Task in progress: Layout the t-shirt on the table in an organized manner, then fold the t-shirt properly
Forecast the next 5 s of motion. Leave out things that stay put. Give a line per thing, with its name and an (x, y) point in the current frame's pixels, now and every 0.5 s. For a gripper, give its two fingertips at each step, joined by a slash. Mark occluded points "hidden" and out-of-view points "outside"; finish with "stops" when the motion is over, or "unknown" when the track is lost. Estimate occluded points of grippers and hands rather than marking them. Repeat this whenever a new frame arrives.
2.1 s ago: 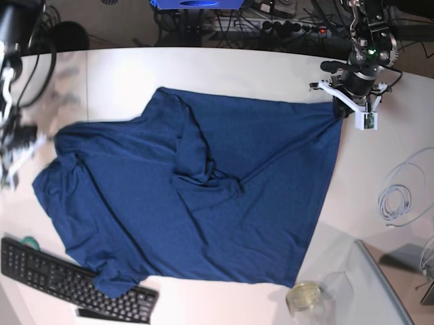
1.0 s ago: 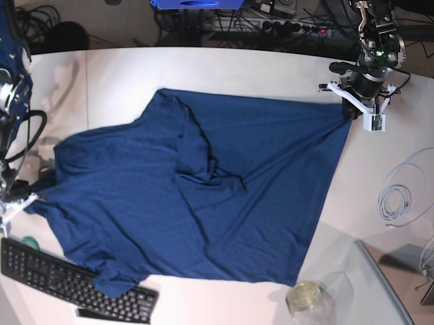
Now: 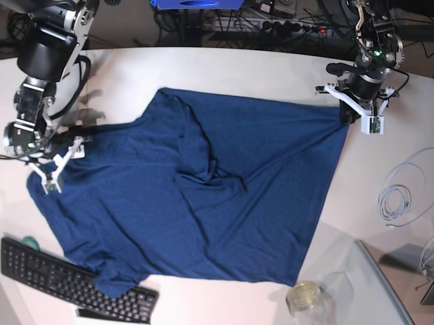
blue t-shirt: (191, 189) (183, 176) (176, 162) (177, 161) (177, 160) (175, 160) (178, 160) (178, 161) (178, 161) (176, 160) (170, 157)
robot's left gripper: (346, 121)/(344, 121) (344, 117)/(343, 117) (341, 110)/(340, 110) (340, 96)/(338, 96) (375, 96)/(351, 102) (321, 134)/(321, 134) (337, 137)/(336, 137) (352, 125)/(352, 125) (353, 117)/(353, 117) (341, 131)/(341, 131) (278, 160)/(278, 160)
robot's right gripper: (78, 156)/(53, 158) (42, 129)/(41, 130) (52, 102)/(31, 103) (30, 144)/(8, 144) (46, 168)/(30, 167) (44, 173)/(43, 173) (43, 196)/(41, 196) (106, 153)/(76, 176) (104, 135)/(92, 145) (85, 131)/(85, 131) (47, 104)/(46, 105)

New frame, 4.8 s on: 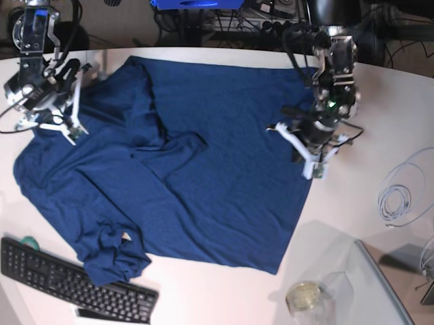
blue t-shirt: (172, 158) (166, 155) (165, 154) (165, 153) (163, 150) (162, 150) (162, 151) (161, 154) (161, 156) (165, 155) (164, 155)
robot's left gripper: (297, 157)/(297, 157) (283, 170)/(283, 170) (293, 178)/(293, 178) (295, 155)/(295, 155) (295, 155)/(295, 155) (295, 154)/(295, 154) (313, 173)/(313, 173) (277, 193)/(277, 193) (285, 210)/(284, 210) (359, 133)/(359, 133) (384, 94)/(384, 94)
robot's right gripper: (69, 111)/(68, 111) (46, 81)/(42, 84) (45, 134)/(26, 138) (45, 125)/(44, 125) (22, 110)/(21, 110) (12, 101)/(11, 101) (30, 167)/(28, 167) (40, 174)/(39, 174) (23, 189)/(22, 188) (84, 181)/(61, 187) (100, 167)/(74, 173)

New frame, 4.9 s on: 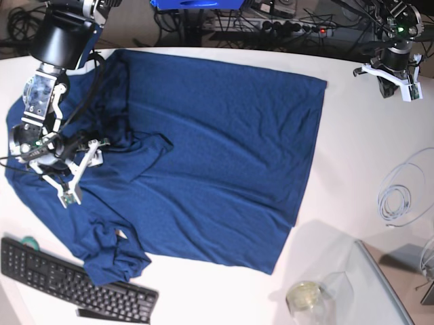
robot's left gripper: (384, 94)/(384, 94) (383, 92)/(383, 92) (378, 87)/(378, 87) (382, 86)/(382, 86) (382, 86)/(382, 86) (382, 88)/(382, 88) (385, 90)/(385, 90) (360, 120)/(360, 120) (268, 156)/(237, 144) (204, 160)/(169, 142) (186, 135)/(185, 135)
robot's right gripper: (99, 167)/(73, 173) (105, 157)/(85, 162) (94, 168)/(94, 168) (169, 146)/(148, 168) (162, 147)/(154, 155) (177, 146)/(177, 147) (230, 136)/(230, 137) (239, 133)/(219, 159) (106, 145)/(82, 156) (100, 123)/(77, 134) (98, 111)/(77, 118)

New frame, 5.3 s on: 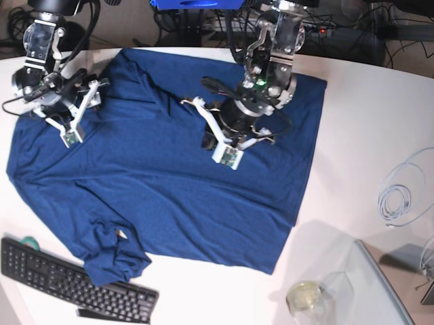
robot's left gripper: (204, 144)/(203, 143) (232, 100)/(231, 99) (233, 91)/(230, 89) (258, 134)/(236, 126) (247, 140)/(219, 131) (234, 121)/(229, 119) (241, 145)/(240, 145) (259, 119)/(258, 118) (276, 114)/(249, 108) (252, 168)/(225, 162) (215, 141)/(192, 130)

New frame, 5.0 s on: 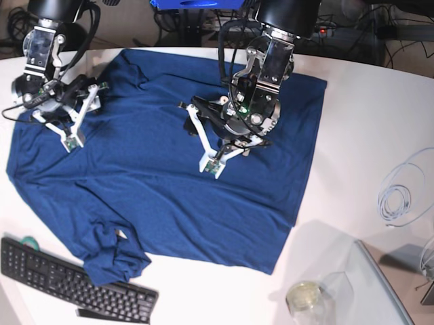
blue t-shirt: (168, 158) (168, 158) (168, 158) (168, 158) (168, 158) (168, 158) (168, 158) (168, 157) (165, 156) (164, 155) (158, 151)
robot's left gripper: (215, 141)/(192, 130) (208, 132)/(207, 132) (267, 144)/(267, 144) (304, 131)/(303, 131) (302, 122)/(300, 123) (359, 113)/(320, 118) (398, 77)/(365, 80) (397, 77)/(363, 80) (352, 108)/(316, 102) (265, 170)/(230, 165) (282, 164)/(248, 160)
robot's right gripper: (98, 113)/(76, 121) (98, 114)/(76, 121) (98, 113)/(77, 120) (98, 113)/(77, 120) (99, 121)/(76, 127) (48, 129)/(24, 129) (87, 109)/(64, 119) (75, 109)/(75, 109) (58, 95)/(58, 95) (59, 87)/(59, 87) (42, 74)/(42, 74)

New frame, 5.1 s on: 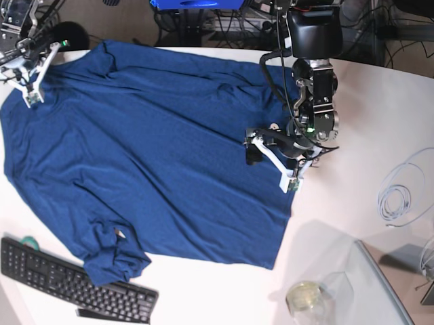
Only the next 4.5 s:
robot's left gripper: (284, 163)/(249, 159) (297, 175)/(259, 171) (285, 163)/(250, 159) (292, 163)/(258, 158) (293, 165)/(259, 160) (294, 164)/(260, 160) (295, 164)/(261, 160) (312, 178)/(275, 172) (293, 162)/(259, 158) (302, 163)/(267, 160)
robot's right gripper: (41, 73)/(41, 73) (36, 88)/(16, 93) (56, 94)/(32, 105) (70, 80)/(47, 92) (84, 77)/(65, 89) (71, 71)/(70, 72) (76, 59)/(65, 65) (35, 93)/(13, 101) (21, 108)/(18, 109) (22, 104)/(18, 104)

